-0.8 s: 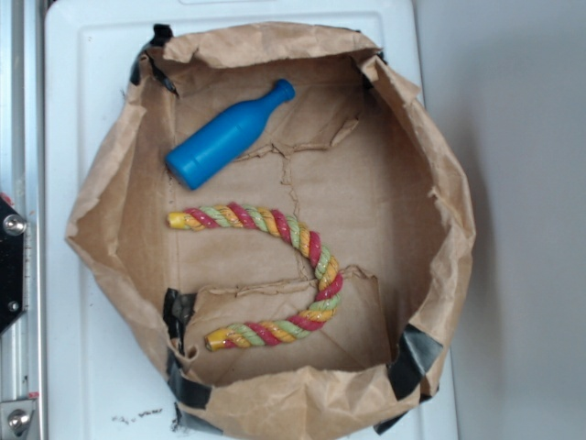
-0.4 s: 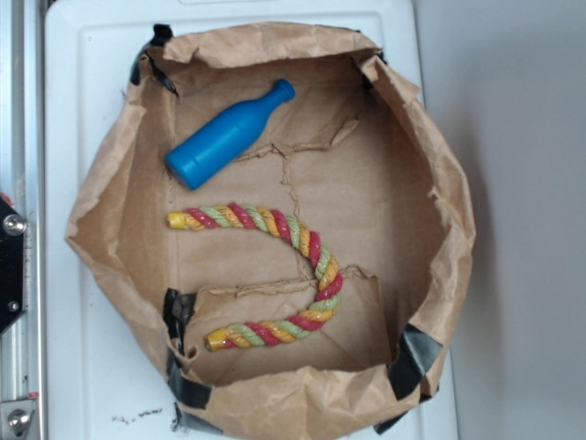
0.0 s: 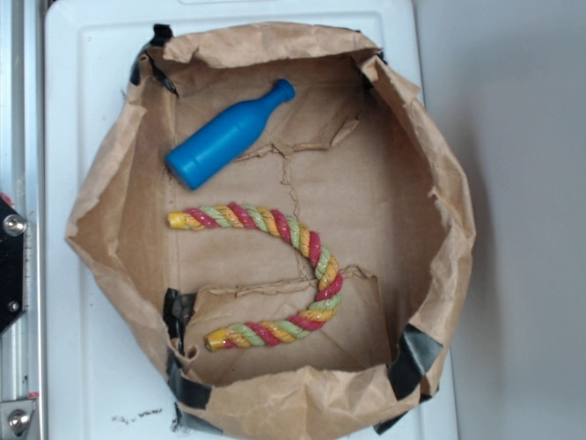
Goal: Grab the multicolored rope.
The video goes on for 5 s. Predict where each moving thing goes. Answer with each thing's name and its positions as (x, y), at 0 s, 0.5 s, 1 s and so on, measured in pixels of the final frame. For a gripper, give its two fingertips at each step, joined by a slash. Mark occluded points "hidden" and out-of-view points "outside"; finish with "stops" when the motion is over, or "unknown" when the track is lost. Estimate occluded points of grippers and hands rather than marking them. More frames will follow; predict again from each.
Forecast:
robot gripper: outside outside outside outside outside outside outside outside (205, 325)/(225, 422) (238, 255)/(244, 354) (292, 170)/(284, 271)

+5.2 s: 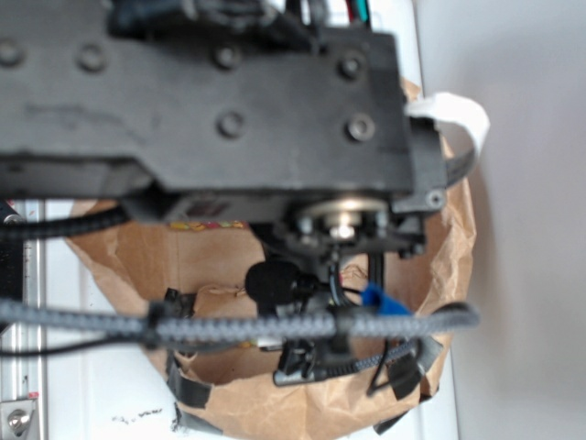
multicolored twisted rope: (264, 275) (264, 275) (264, 275) (264, 275) (264, 275) (264, 275) (264, 275) (264, 278) (268, 291) (270, 301) (270, 304)
robot gripper: (313, 156)/(306, 257) (282, 159)/(259, 257) (270, 165)/(239, 258) (284, 175)/(259, 263) (299, 185)/(278, 268) (299, 204)/(280, 281) (299, 205)/(281, 281) (301, 214)/(286, 281) (284, 230)/(275, 272) (282, 243)/(276, 272) (286, 247)/(280, 275)

